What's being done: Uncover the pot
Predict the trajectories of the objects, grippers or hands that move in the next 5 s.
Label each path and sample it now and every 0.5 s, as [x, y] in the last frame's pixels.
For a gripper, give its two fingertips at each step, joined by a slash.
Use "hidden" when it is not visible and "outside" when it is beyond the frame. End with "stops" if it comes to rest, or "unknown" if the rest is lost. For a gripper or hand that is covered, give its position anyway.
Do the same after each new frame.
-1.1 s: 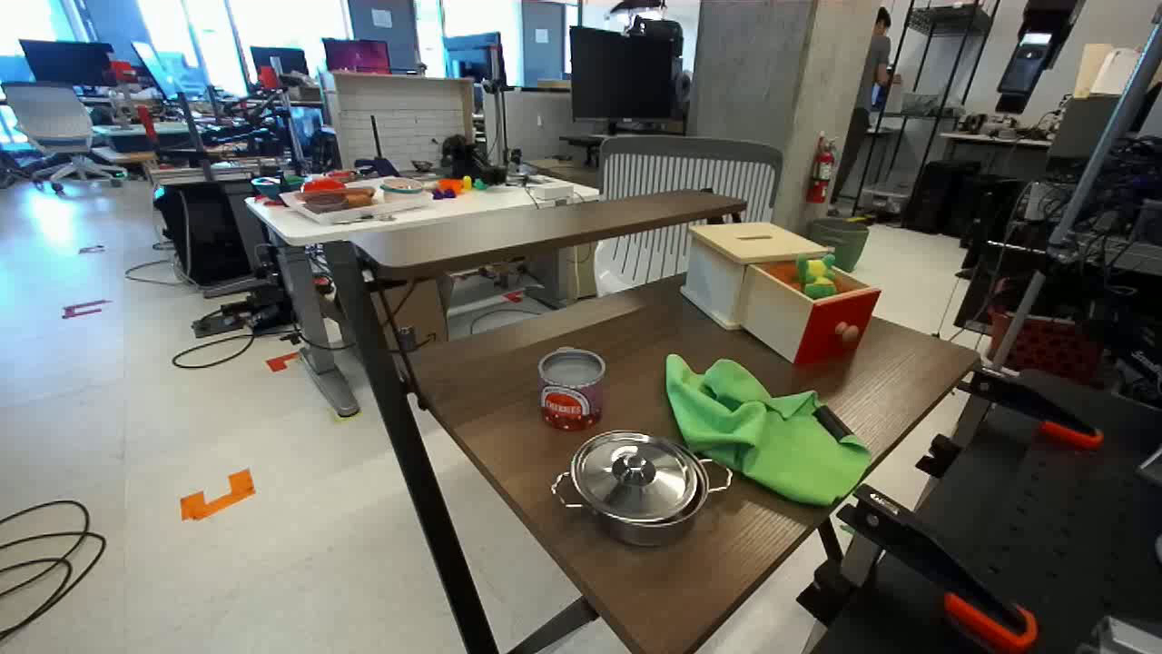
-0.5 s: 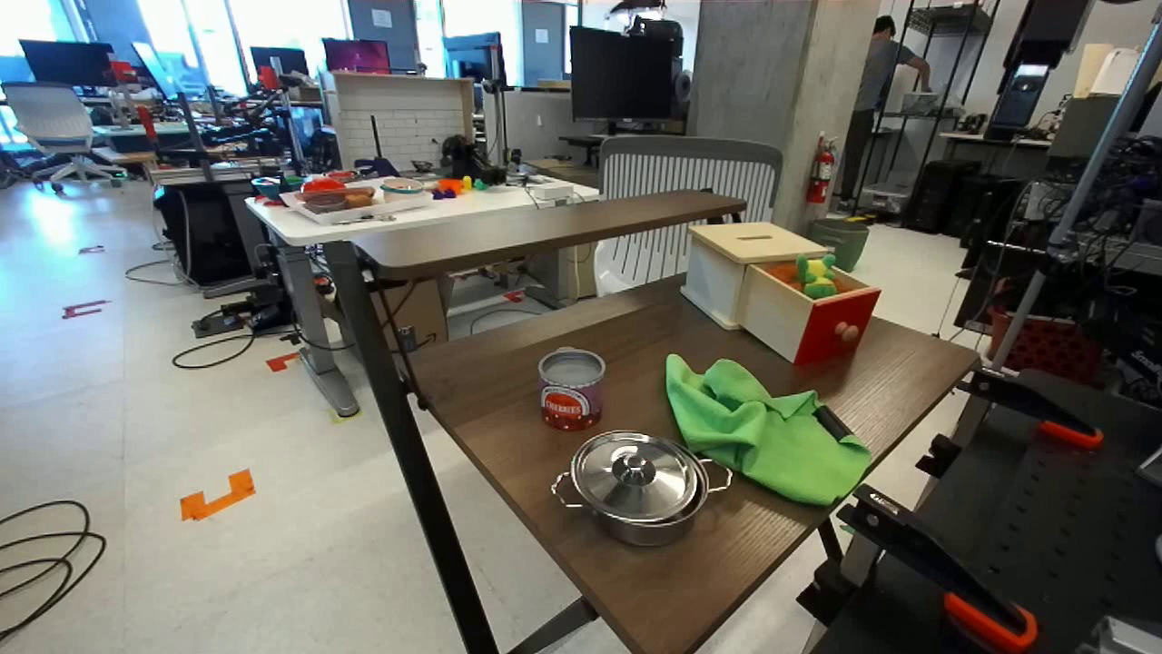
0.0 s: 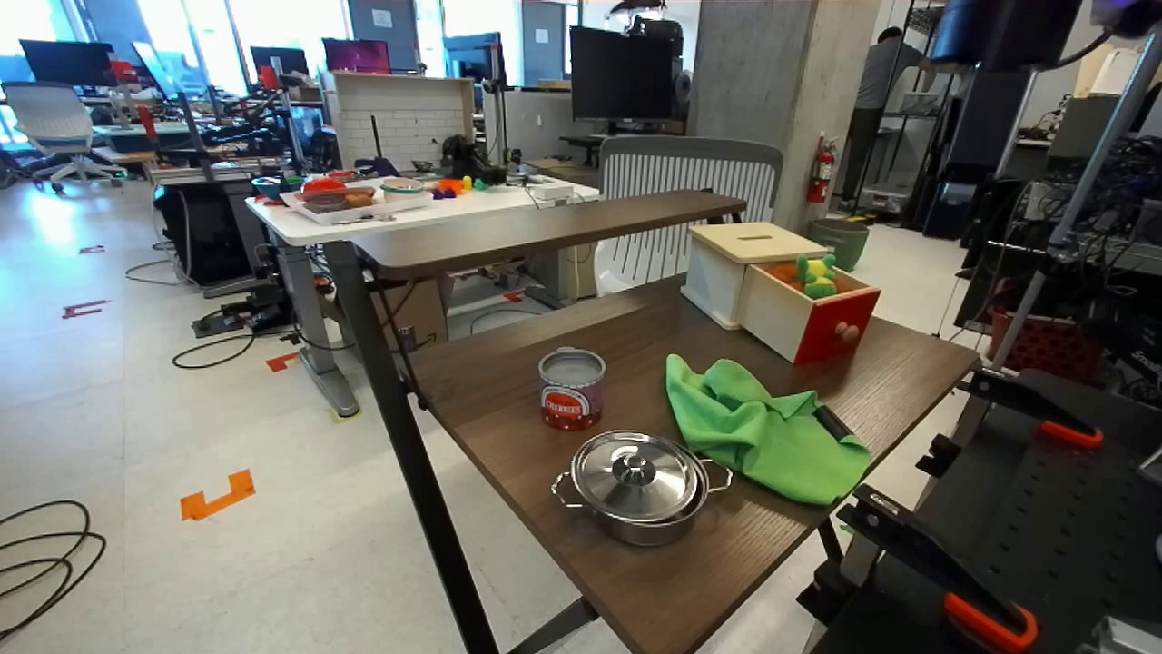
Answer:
steel pot lid with knob: [634, 476] [634, 476] [634, 476] [634, 476] [619, 485] [626, 482] [626, 481] [626, 481] [626, 481] [627, 479] [642, 441]
gripper: [930, 224]/[941, 237] [829, 341]/[833, 389] [722, 411]/[702, 471] [651, 424]/[613, 478] [617, 452]/[594, 487] [594, 462]/[593, 463] [605, 443]/[600, 450] [616, 429]/[586, 463] [640, 449]/[609, 491] [634, 469]/[626, 481] [640, 457]/[632, 468]

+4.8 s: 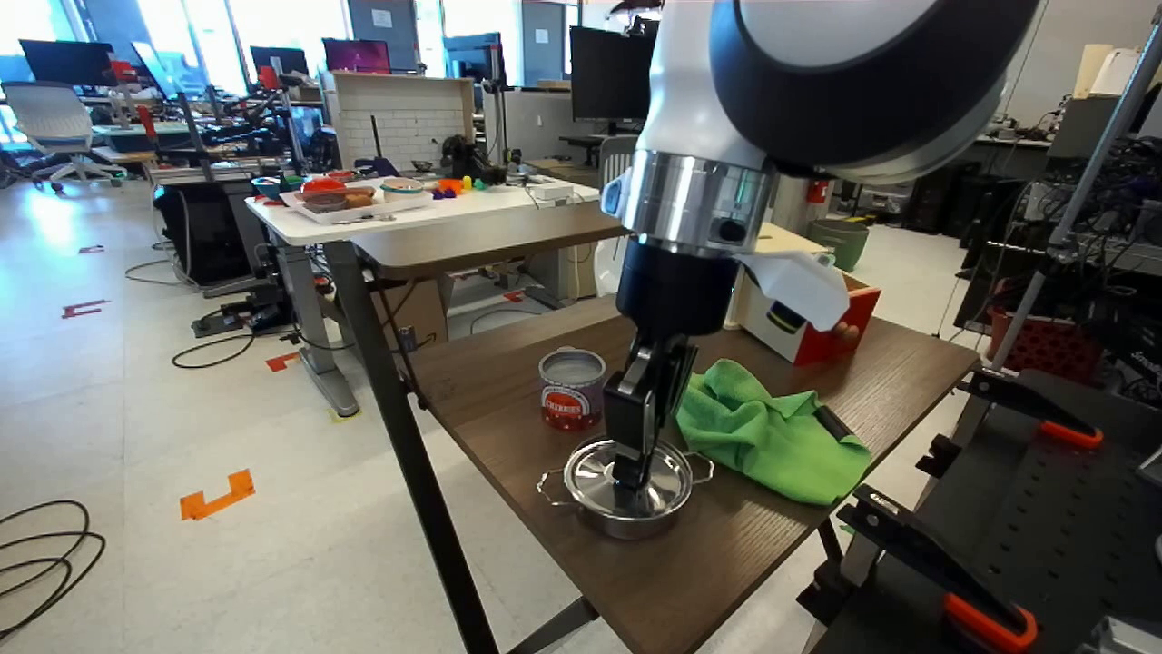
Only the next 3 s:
steel pot lid with knob: [628, 476] [662, 390] [674, 305] [655, 261] [644, 296] [634, 322] [632, 341]
gripper: [636, 466]/[627, 477] [670, 415]/[664, 424] [689, 274]/[682, 278] [661, 255]/[652, 258] [652, 296]/[642, 299] [641, 315]/[630, 319] [642, 338]/[631, 342]

